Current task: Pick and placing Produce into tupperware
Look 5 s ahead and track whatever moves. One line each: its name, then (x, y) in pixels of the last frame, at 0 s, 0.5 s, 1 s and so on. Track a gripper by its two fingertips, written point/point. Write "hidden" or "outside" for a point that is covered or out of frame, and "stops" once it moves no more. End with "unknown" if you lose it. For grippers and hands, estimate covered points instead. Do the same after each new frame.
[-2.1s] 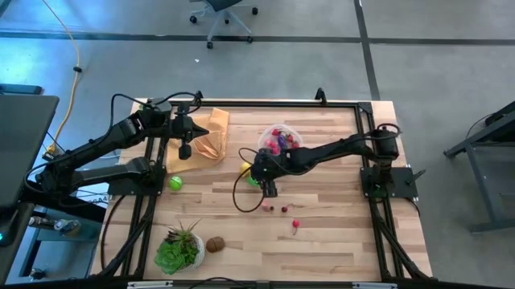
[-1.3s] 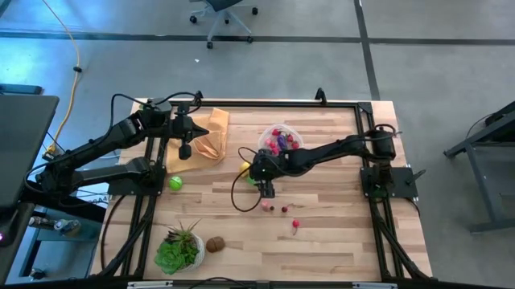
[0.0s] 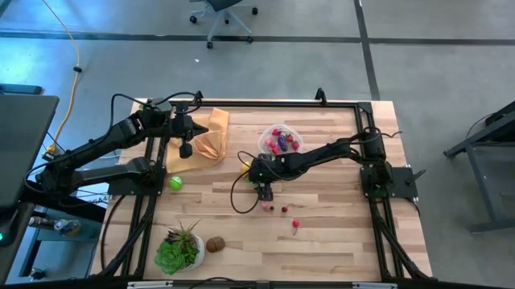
green toy cabbage: (255, 179) (255, 179) (256, 176) (260, 161) (273, 145) (277, 142) (277, 145) (277, 145) (278, 145) (278, 144) hidden
robot's right gripper: (255, 189)/(255, 175) (255, 187)/(255, 177) (254, 188)/(254, 178) (260, 163)/(263, 152) (280, 139)/(286, 131) (280, 151)/(286, 143) (280, 154)/(286, 145) (279, 153)/(285, 145) (277, 154)/(284, 143) (272, 151)/(279, 140) (260, 165)/(262, 152)

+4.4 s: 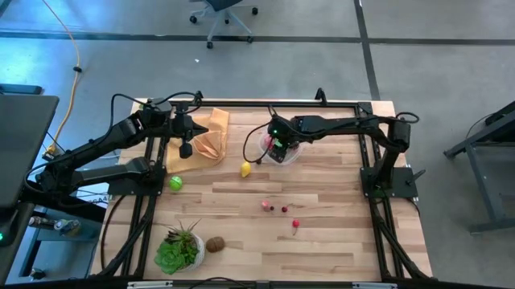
clear plastic tupperware: (281, 144) (281, 144) (281, 144) (281, 144) (282, 144) (284, 143) (286, 142) (288, 142) stops
robot's right gripper: (275, 150)/(282, 139) (261, 164)/(263, 150) (258, 169)/(257, 157) (258, 168)/(257, 157) (261, 165)/(260, 154) (259, 167)/(258, 156) (258, 168)/(258, 158) stops

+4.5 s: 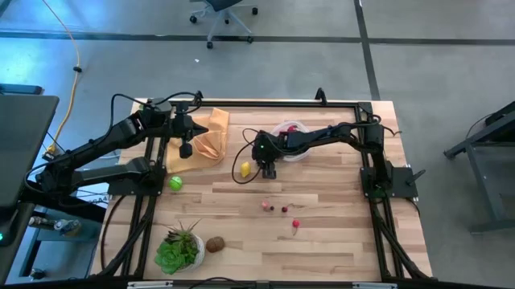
robot's right gripper: (258, 166)/(258, 159) (258, 165)/(258, 160) (257, 161)/(257, 156) (275, 139)/(278, 133) (288, 134)/(292, 130) (286, 138)/(289, 134) (285, 138)/(290, 133) (282, 137)/(287, 131) (274, 155)/(279, 146) (283, 185)/(286, 177) (296, 210)/(296, 201)

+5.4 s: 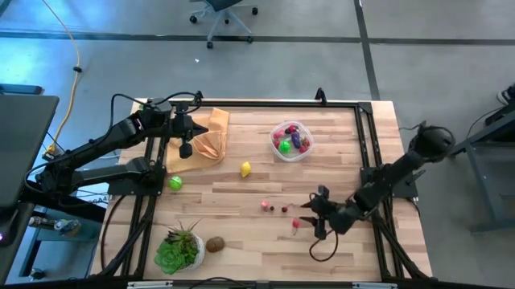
bright red cherry: (295, 224) (295, 224) (295, 224) (296, 223) (298, 222) (299, 222) (299, 222) (299, 222) (299, 220) (299, 165) (296, 137)
robot's right gripper: (299, 217)/(301, 207) (296, 229)/(297, 219) (293, 230)/(294, 220) (293, 227)/(295, 217) (294, 225)/(296, 216) (295, 225)/(297, 218) (295, 225)/(297, 218) (296, 224)/(297, 219) (294, 222)/(296, 217) (293, 174)/(295, 169) (292, 129)/(295, 126)

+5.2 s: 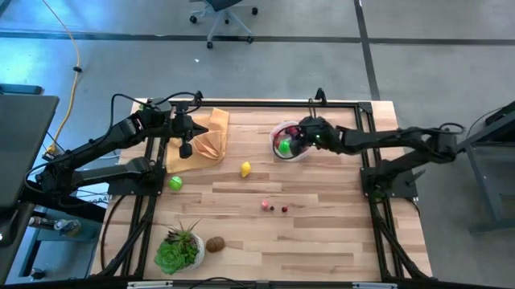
bright red cherry: (295, 132) hidden hidden hidden hidden (295, 154) stops
robot's right gripper: (290, 133)/(293, 130) (293, 143)/(297, 141) (295, 146)/(300, 143) (293, 144)/(298, 140) (289, 153)/(292, 147) (291, 195)/(292, 187) (284, 209)/(284, 199) (285, 215)/(286, 204) stops

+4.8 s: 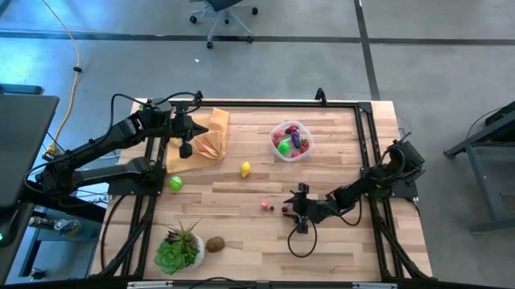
dark red cherry: (285, 210) (285, 210) (285, 210) (285, 210) (284, 210) (282, 210) (281, 181) (286, 144) hidden hidden hidden
robot's right gripper: (283, 215)/(284, 204) (283, 215)/(284, 204) (283, 215)/(284, 204) (283, 214)/(284, 206) (283, 214)/(283, 208) (282, 214)/(283, 210) (275, 189)/(277, 185) (288, 137)/(291, 134) (289, 139)/(292, 137) stops

